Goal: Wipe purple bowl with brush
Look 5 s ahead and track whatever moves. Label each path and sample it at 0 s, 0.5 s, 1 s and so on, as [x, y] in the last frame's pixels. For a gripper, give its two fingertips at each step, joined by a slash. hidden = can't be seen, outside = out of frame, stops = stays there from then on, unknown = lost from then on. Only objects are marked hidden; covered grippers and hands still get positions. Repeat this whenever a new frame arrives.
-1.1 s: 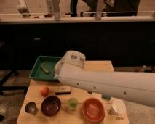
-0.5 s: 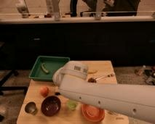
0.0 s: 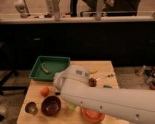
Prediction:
white brush: hidden hidden hidden hidden hidden hidden hidden hidden hidden [51, 105] [48, 109]
robot's right gripper: [57, 79]/[58, 78] [57, 79]/[58, 78] [54, 83]/[55, 82] [48, 90]/[49, 89] [48, 97]/[49, 96] [52, 99]/[53, 98] [50, 97]/[51, 96] [44, 104]/[45, 102] [51, 99]/[52, 98] [46, 95]/[47, 94] [43, 102]/[44, 101]

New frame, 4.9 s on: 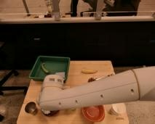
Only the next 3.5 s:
white brush: [46, 110] [55, 107] [55, 103] [51, 107] hidden hidden hidden hidden
robot's right gripper: [42, 100]/[43, 99] [54, 99]/[55, 98] [54, 94]/[55, 93] [45, 96]/[46, 95] [48, 102]/[48, 100] [51, 97]/[52, 96] [49, 94]/[50, 93] [48, 94]/[49, 92]

